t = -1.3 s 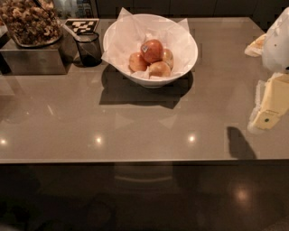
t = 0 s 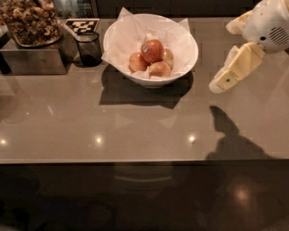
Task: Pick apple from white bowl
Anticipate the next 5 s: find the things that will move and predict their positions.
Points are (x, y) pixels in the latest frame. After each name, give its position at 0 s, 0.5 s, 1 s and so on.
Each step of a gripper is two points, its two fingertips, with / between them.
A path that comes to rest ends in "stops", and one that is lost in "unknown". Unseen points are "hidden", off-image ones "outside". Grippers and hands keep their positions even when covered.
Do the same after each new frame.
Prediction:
robot gripper: (214, 88)/(229, 28) (212, 91)/(231, 33) (200, 86)/(221, 36) (188, 80)/(208, 38) (187, 78)/(206, 41) (186, 76)/(204, 43) (175, 73)/(190, 43) (159, 70)/(172, 40) (149, 63)/(161, 34) (145, 57)/(156, 27) (143, 56)/(154, 28)

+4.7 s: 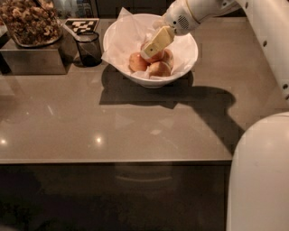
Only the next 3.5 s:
red apple with sticker: (152, 51) (152, 51) (152, 51) (152, 51) (152, 50) (152, 50) (153, 46) (154, 42)
robot gripper: (144, 55)/(155, 25) (142, 57)/(153, 29) (140, 60)/(150, 34) (142, 61)/(153, 37) (144, 61)/(156, 39) (146, 60)/(158, 40) (148, 57)/(159, 38) (149, 54)/(161, 35)

